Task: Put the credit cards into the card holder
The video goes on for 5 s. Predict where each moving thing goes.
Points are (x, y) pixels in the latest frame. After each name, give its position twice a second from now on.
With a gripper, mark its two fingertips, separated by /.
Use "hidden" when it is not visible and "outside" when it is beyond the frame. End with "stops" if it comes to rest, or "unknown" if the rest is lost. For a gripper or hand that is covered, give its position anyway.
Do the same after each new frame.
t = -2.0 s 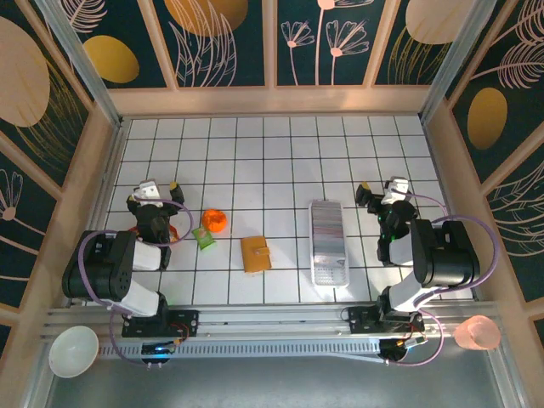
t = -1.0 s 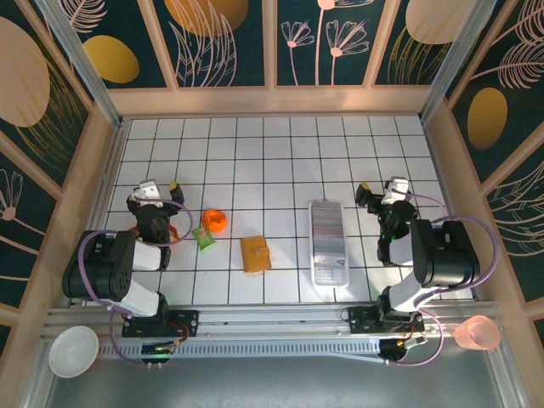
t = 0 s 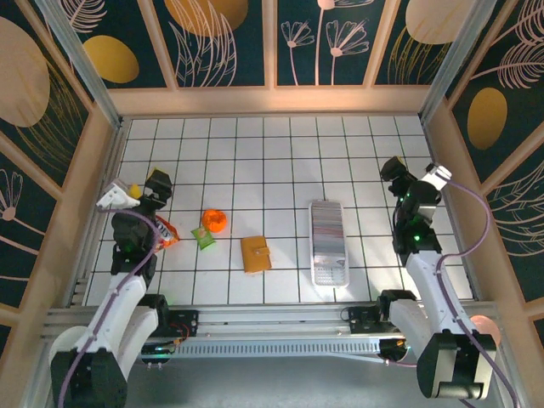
tan leather card holder: (256, 254) (256, 254) (256, 254) (256, 254) (256, 254) (256, 254) (256, 254) (256, 254) (257, 251) (254, 239) (246, 210)
robot's left gripper: (136, 184)/(156, 168) (185, 217)/(197, 204) (204, 233)/(214, 225) (223, 246)/(232, 239) (227, 247)/(236, 242) (237, 255)/(245, 251) (240, 257)/(246, 253) (244, 257)/(250, 254) (251, 250)/(252, 250) (246, 235)/(246, 235) (238, 210)/(238, 210)
robot's right gripper: (397, 160)/(422, 178) (344, 168)/(364, 177) (275, 231)/(276, 231) (261, 239)/(262, 239) (261, 243)/(261, 243) (263, 245)/(263, 245) (263, 246)/(263, 246) (263, 246)/(263, 246) (265, 247)/(265, 247) (261, 235)/(275, 236) (271, 212)/(284, 209)

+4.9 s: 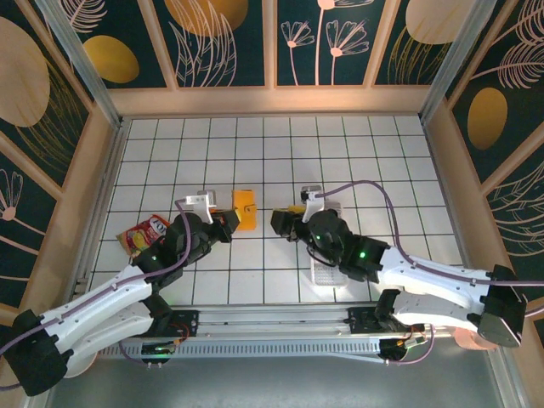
tan leather card holder: (245, 210) (249, 210) (252, 210) (252, 212) (254, 217) (256, 223) (253, 234) (251, 244) stops
robot's left gripper: (237, 211)/(237, 211) (242, 209)/(242, 209) (246, 211)/(246, 211) (244, 212)/(244, 212) (242, 211)/(242, 211) (249, 226)/(249, 226) (226, 242)/(245, 236) (228, 228)/(239, 225) (239, 232)/(244, 230) (245, 244)/(255, 241) (245, 247)/(254, 244)
robot's right gripper: (274, 211)/(289, 209) (259, 217)/(268, 216) (251, 214)/(261, 212) (253, 211)/(261, 210) (276, 213)/(276, 213) (278, 228)/(278, 228) (271, 238)/(271, 238) stops

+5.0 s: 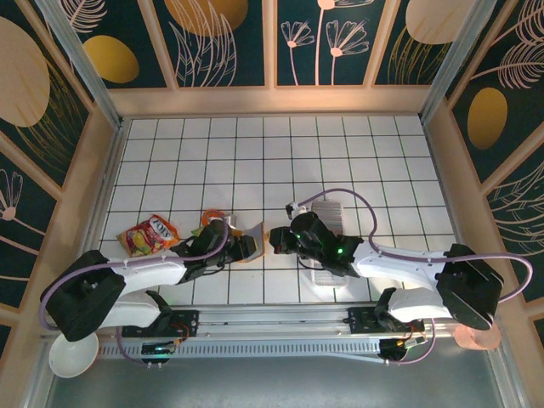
robot's left gripper: (245, 247)/(254, 244) (240, 247)/(248, 244) (237, 247)/(242, 246) (239, 247)/(241, 246) (239, 247)/(241, 246) (239, 246)/(242, 246) (240, 246)/(242, 246) (240, 246)/(242, 246) (241, 247)/(242, 246) (241, 248)/(242, 248) (238, 249)/(239, 249)
robot's right gripper: (271, 234)/(271, 234) (275, 236)/(275, 236) (282, 236)/(282, 236) (290, 234)/(300, 235) (260, 235)/(267, 235) (253, 245)/(260, 246) (256, 249)/(263, 250) (257, 249)/(265, 251) (253, 248)/(261, 250) (245, 244)/(252, 246) (244, 243)/(248, 245)

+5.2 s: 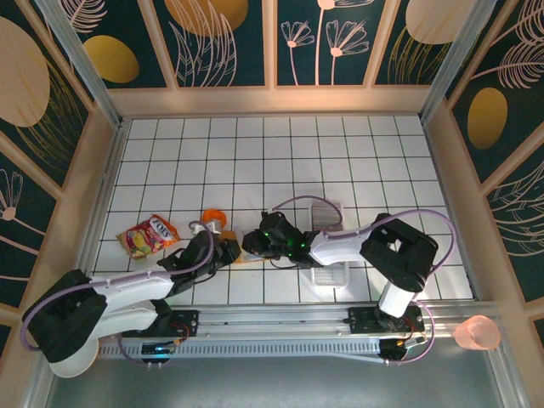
tan leather card holder: (244, 246) (244, 246) (246, 246) (246, 246) (252, 247) (257, 249) stops
robot's left gripper: (236, 247)/(239, 246) (208, 247)/(220, 241) (205, 243)/(218, 233) (216, 246)/(226, 241) (222, 249)/(227, 247) (236, 248)/(236, 248) (231, 252)/(237, 250) (227, 251)/(236, 248) stops
robot's right gripper: (244, 244)/(248, 245) (234, 248)/(240, 250) (227, 253)/(235, 254) (237, 244)/(243, 243) (266, 231)/(275, 223) (301, 253)/(308, 227) (323, 268)/(321, 242) (329, 264)/(326, 238) (328, 270)/(321, 239) (326, 262)/(321, 240) (327, 260)/(323, 246)

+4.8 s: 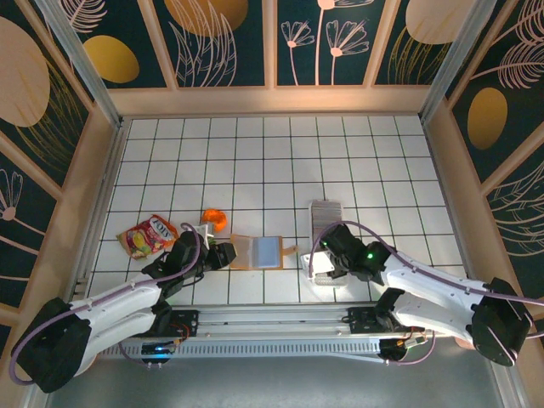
grey credit card: hidden hidden hidden hidden hidden hidden hidden (279, 225) (269, 240) (261, 251) (260, 250)
robot's right gripper: (327, 261)/(323, 245) (327, 260)/(324, 248) (328, 259)/(325, 249) (328, 257)/(326, 250) (329, 254)/(328, 250) (329, 253)/(329, 252) (319, 240)/(319, 240) (279, 227)/(279, 227) (263, 241)/(263, 241) (263, 247)/(263, 247) (262, 246)/(262, 246)

